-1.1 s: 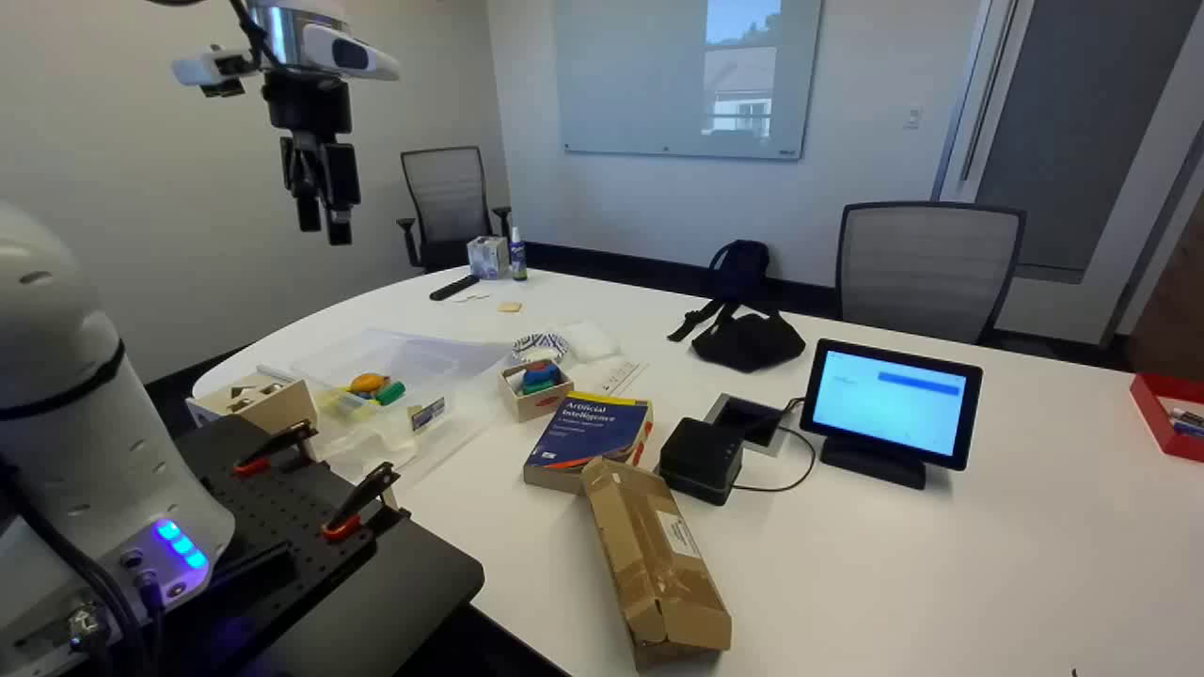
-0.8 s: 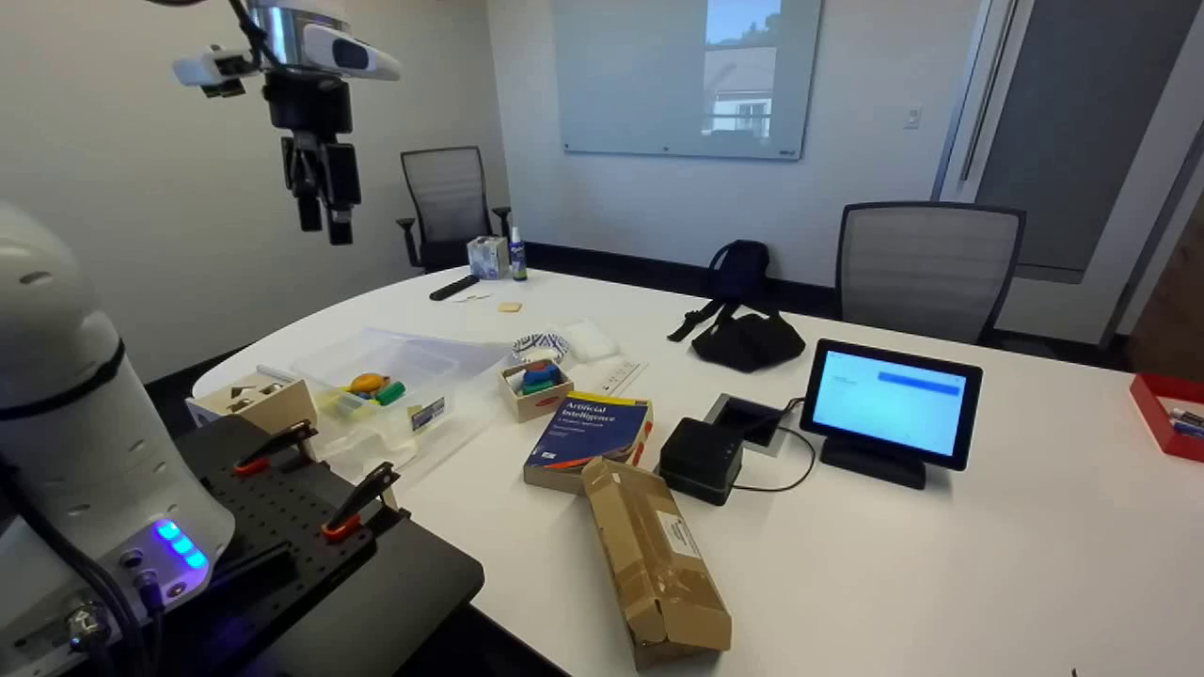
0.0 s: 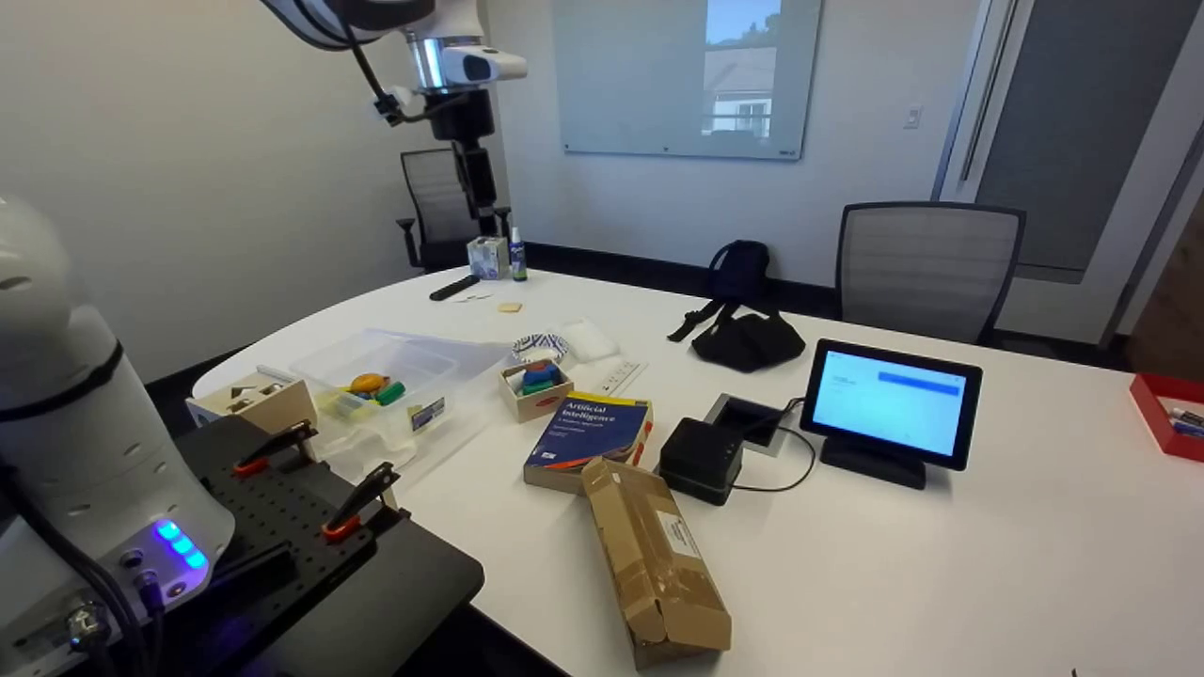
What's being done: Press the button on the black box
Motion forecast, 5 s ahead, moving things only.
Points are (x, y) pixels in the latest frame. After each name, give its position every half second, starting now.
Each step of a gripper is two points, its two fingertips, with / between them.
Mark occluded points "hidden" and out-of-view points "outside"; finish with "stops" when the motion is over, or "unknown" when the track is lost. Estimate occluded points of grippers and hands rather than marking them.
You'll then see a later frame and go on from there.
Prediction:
gripper: (493, 233)/(481, 219) (579, 245)/(575, 230) (654, 291)/(653, 269) (679, 356)/(682, 331) (699, 403)/(702, 387) (705, 414)/(705, 414) (702, 428)/(702, 428) (702, 437)/(702, 437) (707, 444)/(707, 444) stops

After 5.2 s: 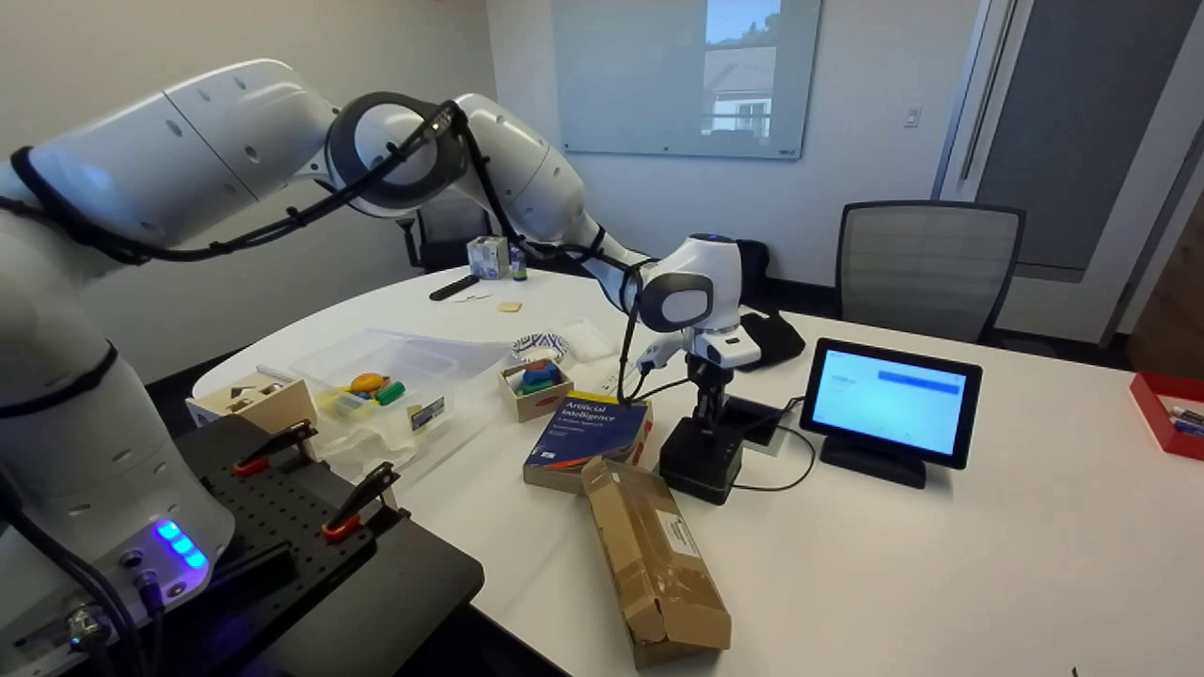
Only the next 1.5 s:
gripper: (710, 442)/(710, 442) (716, 380)/(718, 377) (696, 306)/(703, 294) (655, 237)/(662, 225)

